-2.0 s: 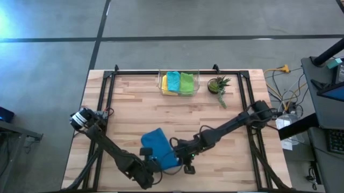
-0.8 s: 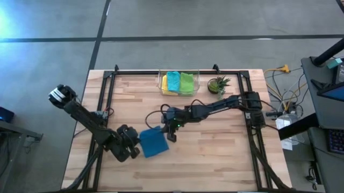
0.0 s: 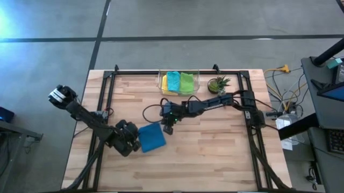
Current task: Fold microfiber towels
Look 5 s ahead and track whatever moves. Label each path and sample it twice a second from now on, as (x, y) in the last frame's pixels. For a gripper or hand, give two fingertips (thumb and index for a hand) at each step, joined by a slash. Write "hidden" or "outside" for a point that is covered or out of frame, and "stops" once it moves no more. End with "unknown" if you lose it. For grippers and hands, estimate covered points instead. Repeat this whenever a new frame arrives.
blue microfiber towel: (151, 137) (151, 137) (151, 137) (151, 137) (155, 137) (167, 139) (180, 140) stops
robot's left gripper: (140, 133)/(140, 133) (134, 129)/(137, 131) (137, 133)/(139, 136) (136, 134)/(139, 137) (137, 134)/(140, 137) (138, 133)/(141, 136) (139, 131)/(142, 134) (148, 136)/(149, 140) (163, 145)/(163, 150) (169, 150)/(168, 155) (169, 146)/(168, 150)
robot's right gripper: (161, 123)/(162, 122) (158, 129)/(158, 126) (153, 139)/(151, 131) (153, 141)/(152, 129) (161, 141)/(159, 130) (171, 148)/(173, 136) (180, 145)/(183, 133) (200, 157)/(203, 144) (193, 156)/(192, 142) (189, 161)/(186, 147) (188, 159)/(187, 145)

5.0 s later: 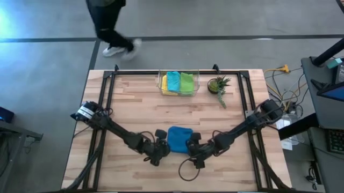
blue microfiber towel: (180, 140) (180, 139) (180, 140) (180, 142) (180, 144) (181, 145) stops
robot's left gripper: (169, 146)/(168, 150) (168, 146)/(167, 150) (167, 148)/(167, 149) (168, 151)/(168, 151) (168, 154)/(168, 154) (169, 154)/(169, 154) (170, 156)/(170, 156) (173, 157)/(173, 157) (175, 157)/(175, 157) stops
robot's right gripper: (188, 159)/(187, 145) (187, 155)/(186, 143) (189, 156)/(188, 147) (189, 156)/(189, 148) (188, 161)/(188, 152) (190, 158)/(191, 150) (188, 152)/(190, 146) (191, 148)/(193, 143) (192, 148)/(194, 144) (189, 148)/(190, 145) (182, 147)/(183, 143)

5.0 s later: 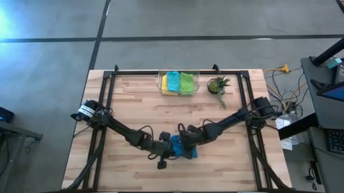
blue microfiber towel: (183, 146) (183, 145) (182, 143) (182, 139) (182, 139) (183, 147) (182, 143) (183, 149) (183, 151) (182, 153) (182, 154)
robot's left gripper: (176, 155)/(176, 155) (176, 154)/(176, 154) (172, 147)/(172, 147) (174, 143)/(174, 143) (174, 143)/(174, 143) (171, 153)/(171, 153) (173, 147)/(173, 147) (172, 155)/(172, 155) stops
robot's right gripper: (182, 147)/(183, 143) (186, 142)/(187, 138) (194, 140)/(196, 136) (190, 151)/(191, 144) (191, 151)/(192, 145) (193, 156)/(193, 156) (194, 149)/(194, 149) (194, 157)/(194, 157) (190, 163)/(190, 160) (189, 167)/(189, 157) (188, 167)/(188, 157)

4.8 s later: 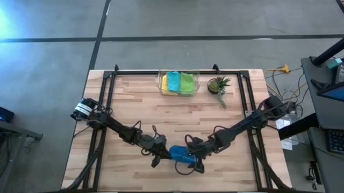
blue microfiber towel: (182, 154) (182, 154) (182, 153) (182, 153) (182, 152) (182, 151) (182, 150) (183, 148) (184, 147) (186, 148) (188, 150)
robot's left gripper: (172, 158)/(172, 158) (173, 157)/(173, 157) (174, 153)/(174, 153) (172, 150)/(172, 150) (173, 146)/(173, 146) (174, 145)/(174, 145) (174, 143)/(174, 143) (173, 140)/(174, 143) (178, 142)/(178, 150) (186, 143)/(185, 151) (182, 143)/(181, 152)
robot's right gripper: (188, 167)/(189, 156) (188, 169)/(188, 159) (189, 168)/(189, 160) (188, 167)/(189, 160) (191, 163)/(192, 156) (189, 154)/(190, 146) (187, 155)/(188, 147) (190, 152)/(191, 145) (188, 152)/(189, 144) (186, 151)/(187, 143) (189, 152)/(190, 144)

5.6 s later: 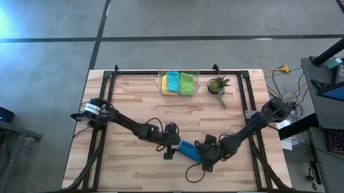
blue microfiber towel: (191, 152) (192, 152) (192, 152) (192, 151) (190, 149) (188, 147) (186, 143) stops
robot's left gripper: (181, 141)/(180, 150) (177, 136)/(179, 144) (178, 136)/(181, 142) (182, 129)/(186, 134) (182, 138)/(186, 142) (179, 146)/(183, 151) (177, 153)/(181, 158) (176, 154)/(180, 159) (179, 146)/(182, 149) (176, 145)/(179, 147) (176, 142)/(179, 145)
robot's right gripper: (200, 159)/(201, 150) (206, 154)/(208, 146) (201, 166)/(203, 161) (196, 172)/(200, 170) (197, 166)/(202, 163) (194, 152)/(198, 148) (193, 134)/(197, 130) (197, 136)/(202, 133) (196, 138)/(200, 139) (192, 135)/(198, 136) (189, 132)/(195, 132)

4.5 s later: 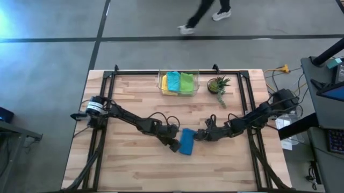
passerby's hand: outside outside (49, 14)/(45, 21) (16, 57)/(12, 65) outside outside outside outside outside outside outside
robot's left gripper: (176, 145)/(179, 147) (176, 142)/(179, 145) (176, 142)/(179, 145) (177, 141)/(180, 143) (178, 138)/(181, 140) (178, 134)/(181, 136) (175, 133)/(179, 135) (175, 133)/(179, 135) (180, 141)/(180, 141) stops
robot's right gripper: (192, 135)/(198, 136) (189, 132)/(195, 132) (186, 135)/(192, 134) (187, 136)/(192, 134) (189, 131)/(195, 127) (188, 133)/(193, 130) (187, 133)/(192, 131) (187, 134)/(192, 131) (188, 134)/(192, 131) (188, 134)/(192, 131) (188, 137)/(192, 136)

